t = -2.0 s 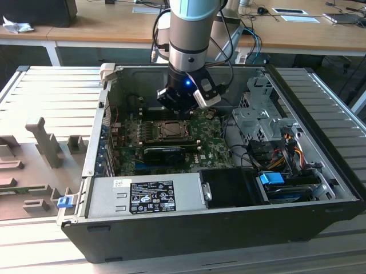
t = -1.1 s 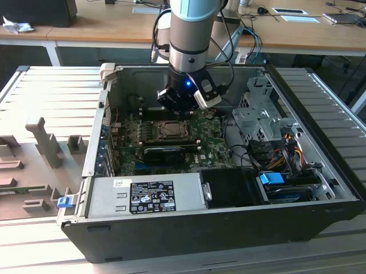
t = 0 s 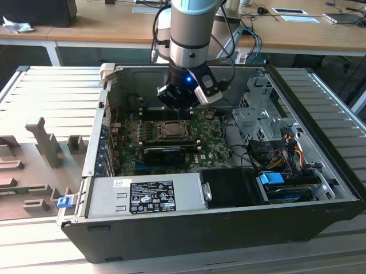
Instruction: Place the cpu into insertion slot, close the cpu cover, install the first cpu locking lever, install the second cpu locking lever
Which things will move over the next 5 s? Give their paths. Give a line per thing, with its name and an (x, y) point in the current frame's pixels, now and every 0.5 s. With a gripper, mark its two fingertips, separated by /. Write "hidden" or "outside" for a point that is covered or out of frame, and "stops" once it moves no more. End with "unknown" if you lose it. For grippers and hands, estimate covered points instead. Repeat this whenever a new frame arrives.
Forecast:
gripper: (182, 121)/(182, 121) (183, 119)/(182, 119) (183, 118)/(183, 118) (183, 119)/(183, 119) (184, 121)/(183, 121) (184, 125)/(184, 125) (185, 130)/(185, 130) (184, 133)/(184, 133) (179, 136)/(179, 136) (169, 139)/(169, 139) (164, 142)/(164, 142)

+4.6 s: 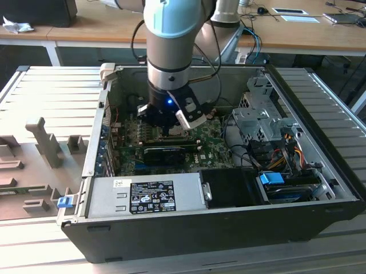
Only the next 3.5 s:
gripper: (167, 140)/(167, 140) (164, 142)/(164, 143) (164, 145)/(163, 145) (163, 145)/(162, 145) (161, 144)/(161, 144) stops

